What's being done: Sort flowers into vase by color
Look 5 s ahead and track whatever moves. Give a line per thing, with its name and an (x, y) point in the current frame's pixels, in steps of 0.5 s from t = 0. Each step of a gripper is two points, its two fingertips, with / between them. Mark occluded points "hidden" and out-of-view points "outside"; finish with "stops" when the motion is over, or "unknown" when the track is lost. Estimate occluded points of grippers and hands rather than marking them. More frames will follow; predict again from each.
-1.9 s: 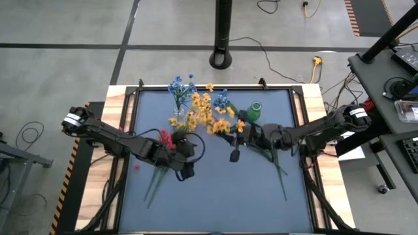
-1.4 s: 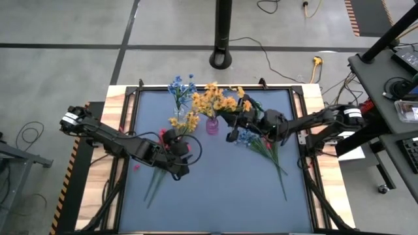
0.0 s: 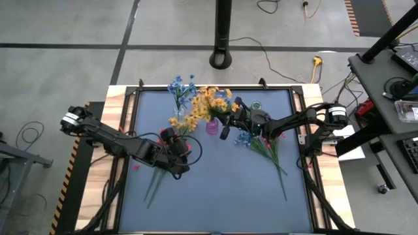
yellow flower bunch: (215, 105) (215, 108) (216, 108) (217, 108) (220, 107) (224, 106) (222, 106) (219, 106) stops
robot's right gripper: (212, 111)/(212, 111) (212, 113)/(212, 113) (212, 115)/(212, 115) (212, 121)/(214, 115) (218, 124)/(222, 114) (223, 123)/(228, 113) (219, 116)/(222, 110) (217, 115)/(218, 113) (217, 117)/(218, 115) (215, 115)/(220, 107) (217, 110)/(217, 109)

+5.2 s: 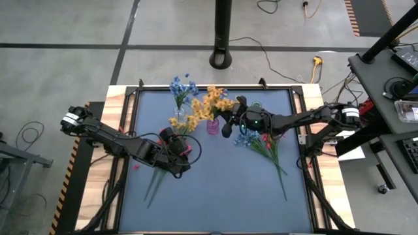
yellow flower bunch: (204, 112) (204, 112) (202, 109) (203, 107) (204, 105) stops
robot's left gripper: (186, 140)/(191, 149) (186, 140)/(191, 149) (186, 140)/(191, 149) (186, 140)/(191, 149) (186, 140)/(191, 149) (192, 140)/(196, 150) (198, 137)/(203, 147) (197, 119)/(207, 127) (204, 115)/(213, 125) (204, 109)/(213, 118) (205, 109)/(212, 116)
robot's right gripper: (217, 110)/(217, 110) (215, 112)/(215, 112) (215, 115)/(215, 115) (214, 113)/(214, 113) (212, 117)/(214, 112) (216, 121)/(219, 114) (226, 131)/(229, 123) (228, 131)/(230, 123) (228, 135)/(230, 127) (229, 131)/(232, 124) (229, 131)/(232, 124)

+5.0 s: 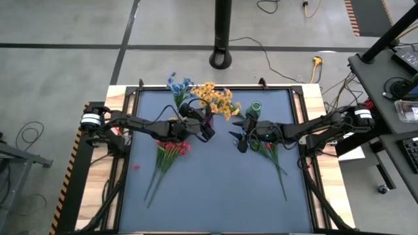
yellow flower bunch: (221, 109) (218, 106) (215, 106) (213, 107) (212, 108) (218, 108) stops
robot's left gripper: (205, 109)/(212, 116) (207, 110)/(209, 113) (207, 112)/(208, 113) (206, 113)/(207, 114) (206, 115)/(208, 117) (205, 118)/(209, 122) (204, 117)/(209, 123) (195, 120)/(200, 126) (186, 122)/(190, 129) (177, 131)/(178, 139) (181, 125)/(182, 133)
robot's right gripper: (229, 131)/(232, 124) (229, 131)/(232, 124) (229, 131)/(232, 124) (229, 131)/(232, 124) (229, 131)/(232, 124) (230, 132)/(233, 125) (230, 132)/(234, 126) (236, 134)/(240, 128) (260, 151)/(265, 145) (274, 151)/(282, 146) (268, 152)/(279, 148)

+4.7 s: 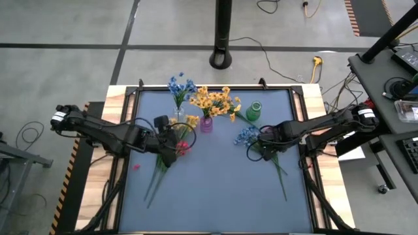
red flower bunch: (274, 155) (274, 155) (273, 156) (273, 154) (274, 147) (271, 133) (259, 104) (272, 78) (272, 77) (268, 81) (264, 84)
robot's right gripper: (272, 153)/(282, 147) (268, 153)/(278, 149) (267, 154)/(275, 150) (270, 152)/(272, 151) (275, 149)/(276, 149) (270, 132)/(270, 132) (248, 104)/(249, 103) (264, 79)/(265, 79) (265, 77)/(265, 77) (261, 83)/(261, 82) (260, 83)/(262, 82)

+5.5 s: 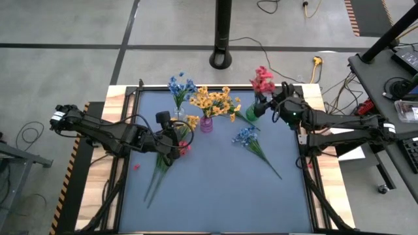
red flower bunch: (161, 155) (161, 155) (161, 155) (161, 155) (161, 155) (162, 156) (165, 158) (164, 153) (178, 153) (202, 160) (205, 158)
red flower bunch: (169, 163) (169, 163) (169, 163) (169, 163) (169, 163) (170, 164) (175, 171) (175, 172) (177, 168) (182, 164) (182, 164)
yellow flower bunch: (180, 135) (180, 135) (180, 135) (180, 135) (180, 135) (180, 136) (185, 140) stops
robot's left gripper: (183, 125)/(185, 133) (180, 126)/(183, 134) (164, 147)/(168, 152) (157, 157)/(163, 162) (152, 159)/(160, 168) (151, 162)/(158, 171) (154, 169)/(156, 171) (146, 162)/(147, 162) (153, 158)/(153, 158) (182, 166)/(182, 166) (212, 164)/(212, 164)
robot's right gripper: (257, 89)/(264, 85) (257, 96)/(267, 89) (258, 104)/(268, 97) (257, 106)/(267, 99) (256, 109)/(265, 101) (256, 109)/(265, 102) (256, 109)/(265, 102) (257, 110)/(265, 102) (257, 110)/(265, 102) (257, 112)/(265, 104) (251, 131)/(256, 121)

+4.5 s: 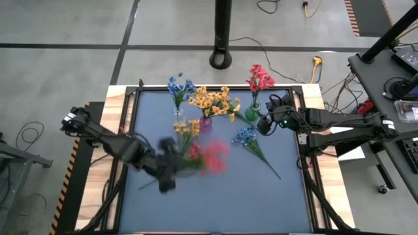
red flower bunch: (202, 160) (205, 158) (209, 156) (215, 154) (220, 153) (222, 150) (244, 124) (266, 91) (269, 77) (264, 77) (261, 81)
robot's left gripper: (182, 166)/(182, 166) (212, 164)/(212, 164) (211, 156)/(211, 156) (220, 152)/(220, 152) (222, 152)/(222, 152) (222, 150)/(222, 151) (219, 142)/(220, 150) (206, 124)/(207, 135) (196, 112)/(198, 122) (193, 111)/(195, 120) (193, 110)/(195, 120)
robot's right gripper: (257, 112)/(265, 104) (251, 131)/(256, 121) (233, 160)/(232, 147) (217, 160)/(218, 145) (216, 155)/(217, 146) (216, 151)/(217, 149) (230, 134)/(230, 133) (265, 92)/(266, 92) (262, 82)/(263, 82) (259, 83)/(259, 83) (257, 85)/(258, 84)

